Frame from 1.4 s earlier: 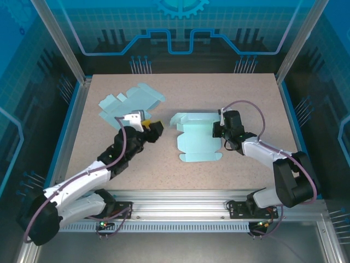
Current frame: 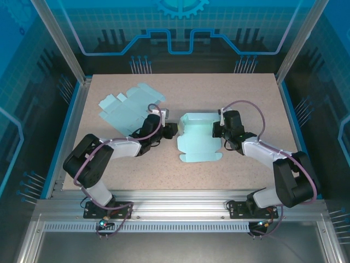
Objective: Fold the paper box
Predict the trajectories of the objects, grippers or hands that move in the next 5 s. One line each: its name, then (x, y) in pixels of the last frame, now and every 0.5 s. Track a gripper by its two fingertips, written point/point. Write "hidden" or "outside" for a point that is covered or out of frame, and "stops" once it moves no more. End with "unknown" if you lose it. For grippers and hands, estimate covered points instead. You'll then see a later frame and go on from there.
light blue paper box: (200, 136) (201, 137) (201, 137) (201, 137) (199, 135) (196, 132) (193, 129) (191, 128) (189, 127) (190, 130) (191, 131)
robot's left gripper: (171, 125)/(176, 126) (177, 127)/(182, 128) (180, 126)/(185, 129) (181, 129)/(186, 134) (183, 130)/(187, 136) (179, 116)/(185, 120) (179, 111)/(180, 112) (175, 111)/(176, 111) (172, 114)/(175, 113) (171, 114)/(179, 114) (174, 108)/(181, 109)
robot's right gripper: (216, 125)/(217, 125) (215, 125)/(216, 125) (215, 125)/(216, 125) (215, 126)/(216, 125) (215, 126)/(215, 126) (214, 125)/(215, 125) (212, 123)/(212, 123) (209, 121)/(209, 121) (208, 122)/(208, 122) (209, 124)/(209, 124) (209, 124)/(210, 124)

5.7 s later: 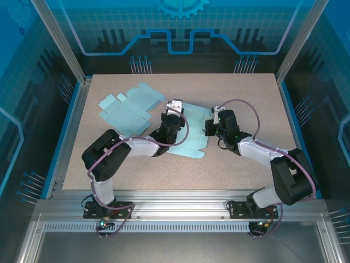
light blue paper box: (189, 129) (194, 135) (193, 136) (194, 136) (194, 144) (193, 153) (193, 155) (193, 153) (194, 153) (192, 151) (189, 149)
robot's left gripper: (173, 105)/(178, 106) (168, 113)/(182, 116) (171, 120)/(179, 122) (176, 122)/(177, 122) (176, 129)/(176, 129) (175, 137)/(176, 137) (174, 139)/(174, 139) (166, 136)/(174, 136) (142, 131)/(157, 128) (130, 132)/(147, 129) (132, 134)/(150, 131)
robot's right gripper: (208, 122)/(208, 122) (210, 125)/(211, 125) (210, 127)/(210, 127) (209, 126)/(209, 126) (207, 132)/(211, 132) (209, 141)/(214, 141) (207, 144)/(210, 143) (206, 142)/(208, 141) (206, 140)/(207, 140) (206, 141)/(208, 140) (202, 143)/(209, 138)

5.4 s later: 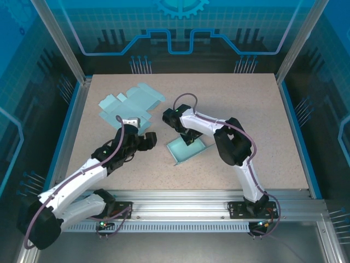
light blue paper box: (188, 147) (188, 147) (188, 147) (188, 147) (190, 146) (195, 139) (195, 136) (195, 136) (202, 139) stops
robot's left gripper: (136, 136)/(153, 135) (146, 134)/(156, 134) (153, 132)/(161, 133) (156, 136)/(164, 137) (160, 141)/(167, 142) (177, 158)/(184, 160) (157, 138)/(169, 138) (168, 137)/(178, 137) (178, 151)/(186, 152) (180, 152)/(189, 153) (164, 121)/(174, 128)
robot's right gripper: (195, 140)/(206, 132) (188, 128)/(208, 118) (217, 154)/(240, 152) (210, 171)/(225, 172) (204, 155)/(216, 158) (206, 130)/(217, 134) (226, 134)/(245, 140) (225, 154)/(242, 162) (224, 148)/(240, 155) (228, 141)/(244, 148) (224, 136)/(237, 137)

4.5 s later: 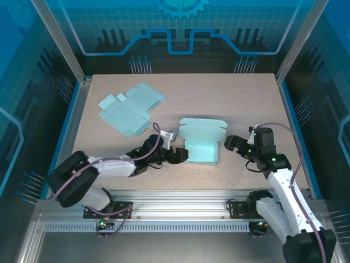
light blue paper box: (202, 141) (202, 141) (202, 141) (202, 140) (198, 136) (193, 129) (190, 125) (187, 130) (187, 131) (187, 132) (187, 137)
robot's left gripper: (180, 151)/(188, 153) (164, 121)/(174, 128) (176, 122)/(183, 130) (182, 129)/(185, 133) (184, 127)/(184, 127) (179, 118)/(180, 118) (175, 117)/(177, 117) (174, 123)/(176, 123) (173, 126)/(174, 126) (174, 127)/(175, 127) (173, 137)/(176, 138)
robot's right gripper: (228, 141)/(244, 148) (224, 136)/(237, 137) (219, 133)/(231, 132) (218, 131)/(224, 131) (216, 131)/(216, 131) (210, 121)/(210, 121) (205, 115)/(205, 115) (203, 123)/(203, 123) (202, 122)/(202, 122) (203, 123)/(203, 123) (202, 135)/(203, 135)

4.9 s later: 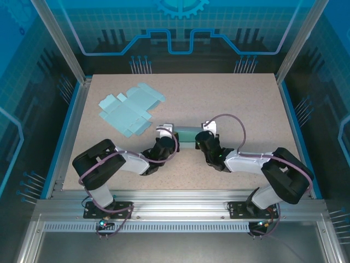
light blue paper box: (188, 137) (186, 139) (185, 139) (185, 140) (185, 140) (185, 141) stops
robot's left gripper: (174, 133)/(176, 133) (169, 144)/(178, 146) (161, 144)/(177, 149) (149, 146)/(165, 149) (150, 122)/(170, 124) (156, 130)/(174, 133) (155, 139)/(172, 141) (158, 140)/(171, 141) (155, 137)/(166, 136) (158, 143)/(164, 142) (157, 144)/(164, 142)
robot's right gripper: (203, 133)/(204, 133) (200, 140)/(202, 140) (196, 144)/(205, 143) (200, 148)/(218, 145) (205, 127)/(227, 127) (197, 134)/(217, 132) (198, 142)/(217, 140) (196, 143)/(215, 141) (196, 138)/(213, 139) (193, 142)/(208, 145) (193, 142)/(207, 147)

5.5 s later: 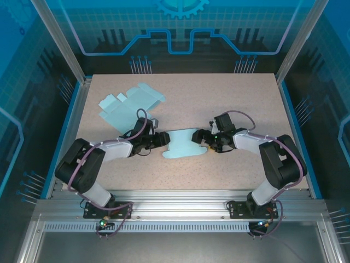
light blue paper box: (184, 143) (183, 142) (179, 141) (178, 141) (184, 137) (186, 136) (188, 136) (188, 136) (187, 137) (186, 141) (185, 146)
robot's left gripper: (161, 141)/(168, 139) (165, 140)/(168, 139) (165, 138)/(165, 138) (161, 140)/(164, 138) (153, 132)/(162, 134) (167, 138)/(177, 158) (174, 132)/(181, 151) (175, 132)/(180, 146) (176, 137)/(178, 145) (171, 140)/(173, 148) (171, 148)/(172, 156)
robot's right gripper: (193, 141)/(207, 147) (194, 140)/(206, 147) (179, 134)/(188, 139) (179, 135)/(184, 138) (187, 131)/(190, 134) (189, 129)/(192, 134) (190, 130)/(193, 135) (190, 131)/(193, 136) (191, 131)/(194, 137) (202, 129)/(209, 141) (216, 133)/(228, 138)

